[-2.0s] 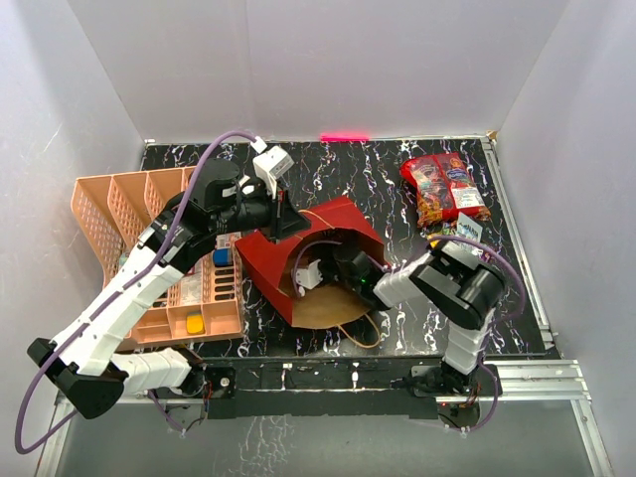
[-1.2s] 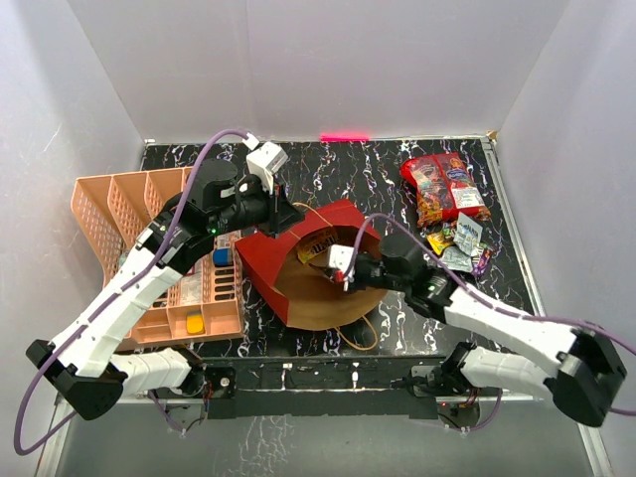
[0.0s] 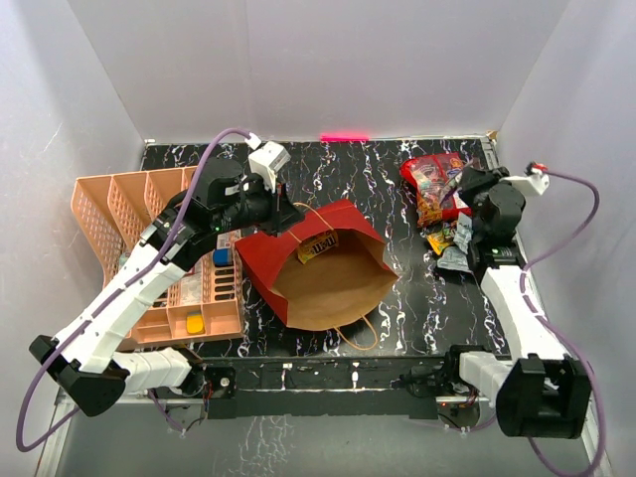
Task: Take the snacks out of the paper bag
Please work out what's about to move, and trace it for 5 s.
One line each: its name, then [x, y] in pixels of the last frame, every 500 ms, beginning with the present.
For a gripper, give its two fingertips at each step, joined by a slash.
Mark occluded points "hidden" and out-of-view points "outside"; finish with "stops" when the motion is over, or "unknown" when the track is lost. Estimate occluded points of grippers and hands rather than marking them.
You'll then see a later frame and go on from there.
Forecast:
red paper bag: [317, 265] [317, 265] [317, 265] [317, 265] [317, 265] [316, 265] [313, 265] [313, 266] [312, 268] [313, 251] [315, 243]
brown snack bar: [457, 186] [451, 222] [440, 243] [437, 246] [437, 246] hidden [437, 246] stops
robot's left gripper: [304, 215]/[304, 215] [303, 214]/[304, 215] [302, 214]/[303, 215] [303, 214]/[304, 215] [303, 215]/[304, 215] [305, 215]/[306, 215] [307, 217]/[308, 217] [312, 223]/[313, 224] [316, 231]/[317, 232] stops
robot's right gripper: [467, 168]/[469, 170] [467, 212]/[468, 215] [468, 220]/[473, 237] [461, 184]/[478, 201] [362, 188]/[385, 178] [357, 270]/[367, 241] [321, 299]/[321, 267] [320, 275]/[316, 246] [312, 263]/[311, 236] [310, 239]/[311, 220] [310, 221]/[311, 215]

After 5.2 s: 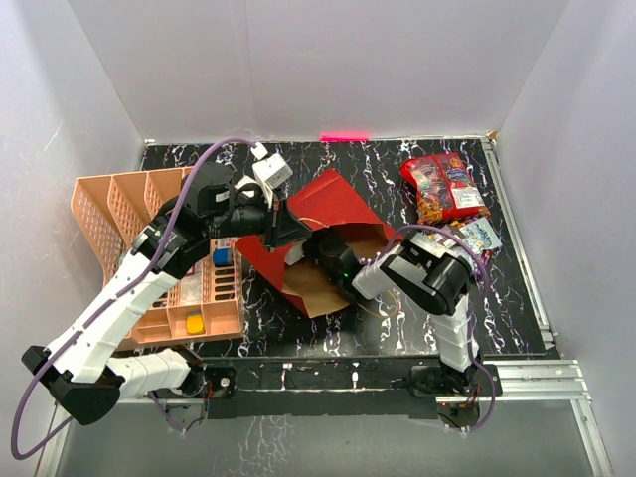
red paper bag: [316, 243] [313, 263] [313, 277] [311, 279] [312, 279] [311, 277] [312, 266] [332, 254] [319, 244] [294, 239] [287, 237]
yellow M&M's packet: hidden hidden [311, 273] [325, 281] [374, 219] [411, 168] hidden hidden hidden [462, 246] [462, 246]
robot's left gripper: [312, 231]/[313, 232] [303, 227]/[304, 228] [295, 239]/[295, 239] [287, 230]/[288, 231] [282, 224]/[283, 224] [283, 215]/[284, 215] [309, 181]/[310, 181] [311, 182]/[312, 182] [269, 190]/[270, 190] [235, 192]/[242, 192] [215, 186]/[246, 184]
robot's right gripper: [312, 218]/[313, 215] [319, 229]/[320, 227] [315, 273]/[316, 270] [329, 287]/[330, 284] [372, 224]/[374, 221] [440, 183]/[443, 184] [485, 215]/[488, 216] [476, 227]/[479, 227] [465, 237]/[467, 237] [448, 240]/[457, 240] [438, 233]/[472, 236]

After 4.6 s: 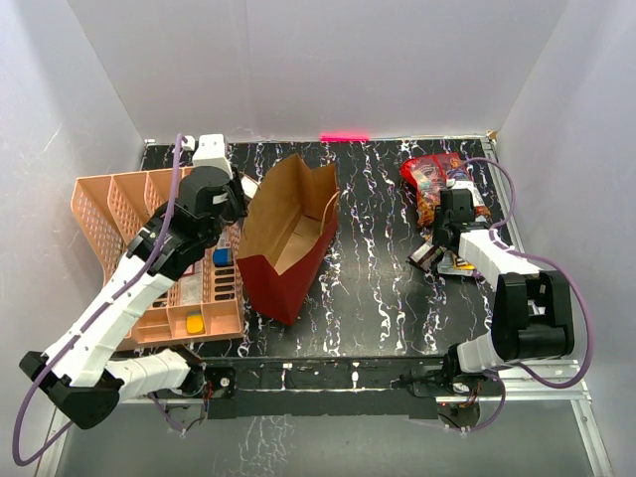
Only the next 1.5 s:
robot's left gripper: [230, 191]/[242, 190] [211, 185]/[250, 183] [188, 158]/[237, 161] [161, 144]/[215, 152]
robot's right gripper: [444, 238]/[460, 240] [438, 227]/[474, 231] [432, 166]/[471, 172] [508, 164]/[566, 155]

